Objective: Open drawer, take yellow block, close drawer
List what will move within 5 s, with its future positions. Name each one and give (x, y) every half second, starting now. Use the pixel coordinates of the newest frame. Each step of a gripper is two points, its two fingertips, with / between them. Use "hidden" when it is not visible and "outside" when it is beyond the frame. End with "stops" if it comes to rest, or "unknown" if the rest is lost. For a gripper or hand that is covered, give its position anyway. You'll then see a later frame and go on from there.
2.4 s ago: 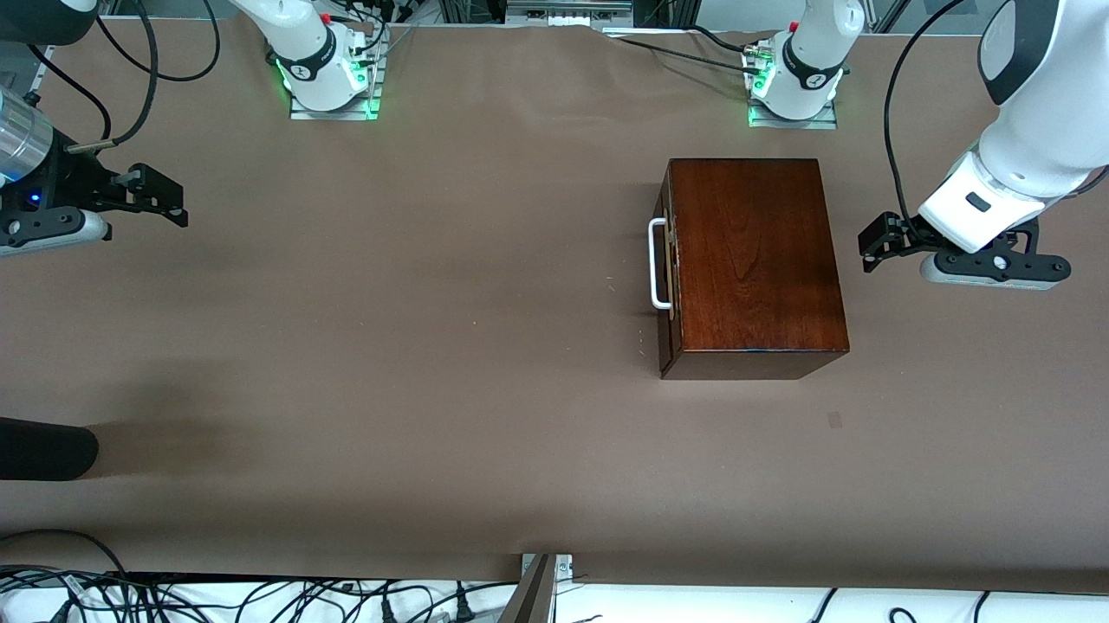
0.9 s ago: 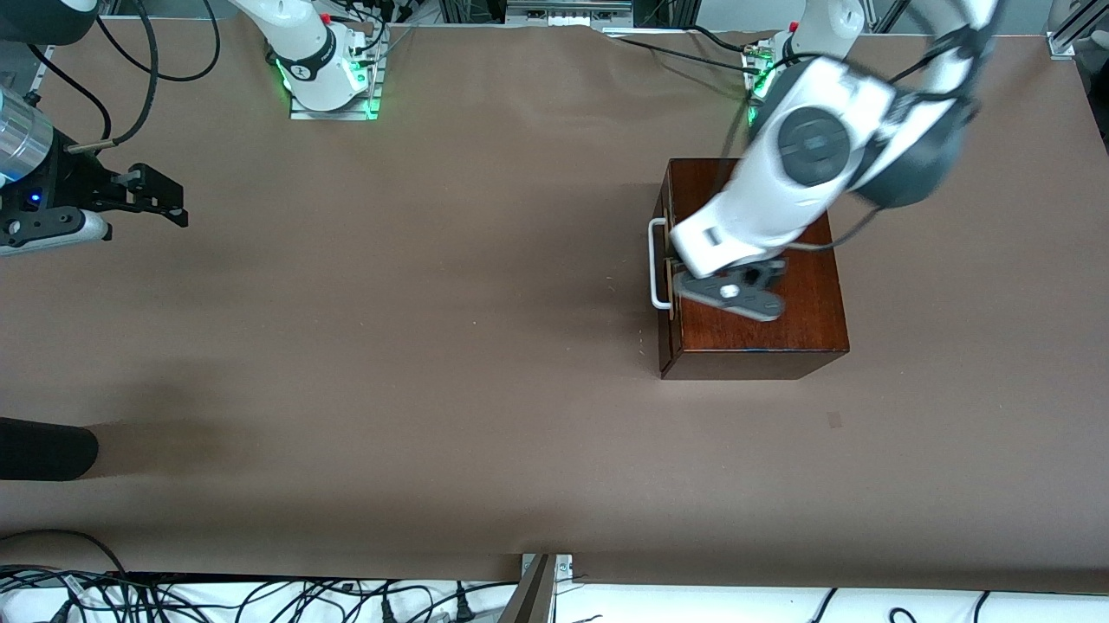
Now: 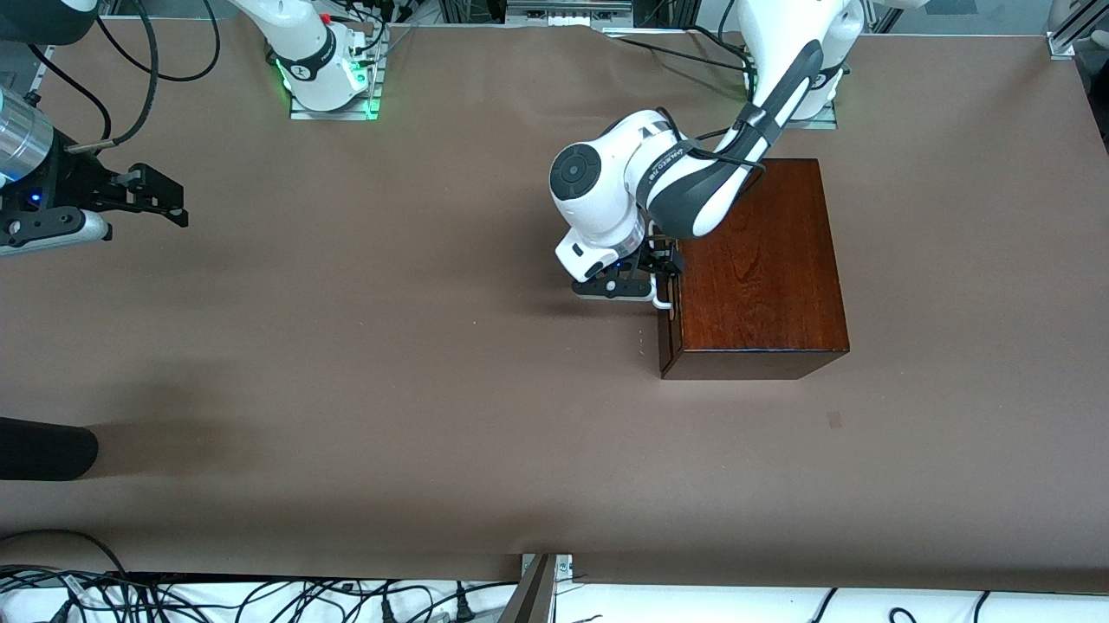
wooden drawer with white handle: (740, 265) (739, 265) (738, 265) (728, 265) (697, 265) (686, 265) stops
robot's left gripper: (618, 274)/(666, 276) (613, 269)/(659, 267) (610, 270)/(656, 268) (592, 278)/(639, 277) (560, 276)/(607, 276) (549, 278)/(596, 277) (543, 274)/(590, 275) (546, 269)/(591, 274) (555, 273)/(604, 277) (668, 306)/(733, 300) (841, 261)/(911, 249)
robot's right gripper: (113, 234)/(183, 222) (113, 234)/(183, 222) (113, 234)/(183, 222) (113, 234)/(183, 222) (112, 234)/(182, 222) (112, 234)/(182, 222) (111, 234)/(181, 222) (111, 234)/(181, 222) (111, 234)/(181, 222) (113, 235)/(183, 223) (206, 237)/(271, 215)

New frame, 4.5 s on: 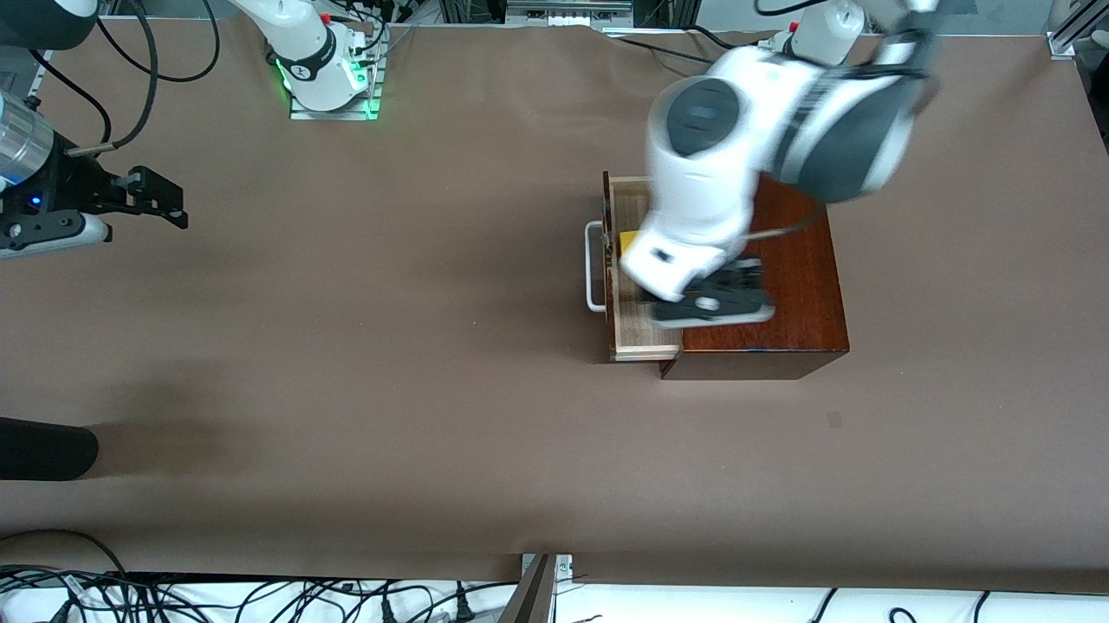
yellow block: (634, 246) (634, 246) (634, 246) (634, 246) (634, 246) (634, 246) (634, 246) (634, 246) (633, 245) (632, 235) (603, 228)
robot's left gripper: (663, 306)/(728, 301) (835, 264)/(905, 252) (929, 230)/(1001, 223) (947, 219)/(1019, 211) (943, 221)/(1017, 220) (933, 240)/(1006, 241) (918, 262)/(989, 264) (913, 262)/(984, 265) stops
robot's right gripper: (113, 235)/(182, 223) (202, 238)/(268, 216) (340, 230)/(394, 196) (510, 230)/(535, 182) (607, 236)/(608, 188) (618, 238)/(614, 192) (630, 248)/(625, 205) (636, 262)/(632, 220) (634, 257)/(631, 232) (636, 254)/(632, 229) (619, 234)/(618, 206)

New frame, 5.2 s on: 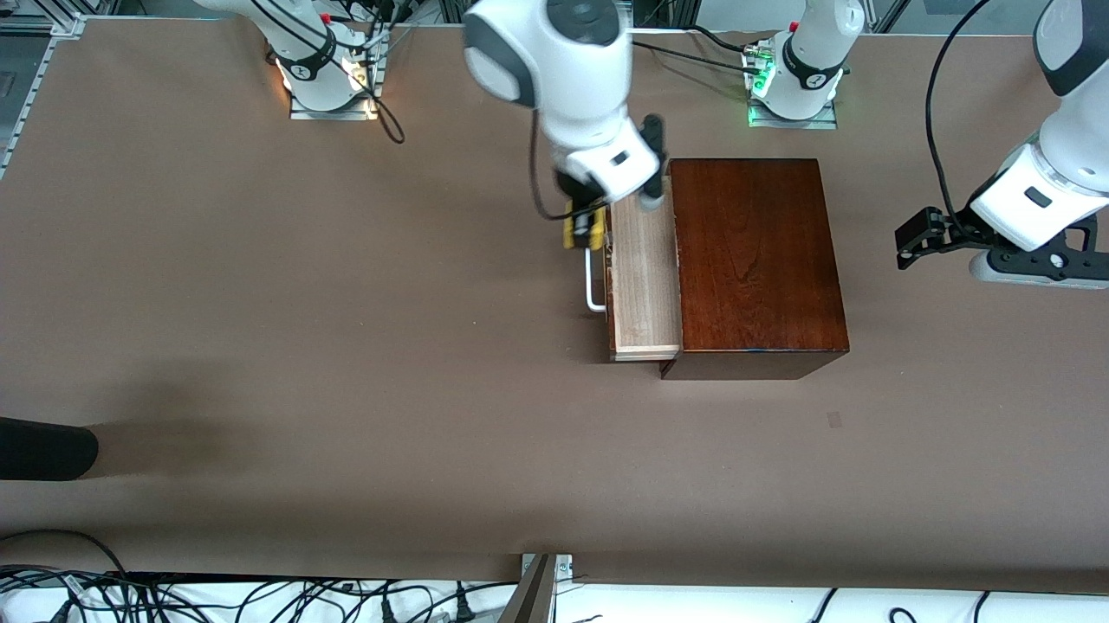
wooden drawer with white handle: (677, 265) (677, 265) (677, 265) (677, 265) (677, 265) (682, 265) (697, 265) (715, 265) (736, 265) stops
yellow block: (584, 228) (439, 299) (287, 317) (279, 306) (298, 306) (313, 306) stops
robot's left gripper: (902, 261)/(973, 267) (792, 251)/(859, 272) (628, 234)/(671, 273) (540, 231)/(572, 270) (517, 216)/(546, 255) (544, 252)/(553, 297) (582, 252)/(580, 298) (621, 256)/(615, 304) (640, 264)/(636, 312) (644, 256)/(657, 308) (812, 281)/(862, 336)
robot's right gripper: (583, 247)/(586, 217) (425, 319)/(444, 286) (266, 326)/(299, 300) (259, 313)/(290, 301) (286, 314)/(314, 308) (298, 312)/(325, 309) (306, 312)/(331, 309) (294, 314)/(336, 309) (260, 311)/(310, 305) (204, 253)/(263, 242) (154, 223)/(221, 209)

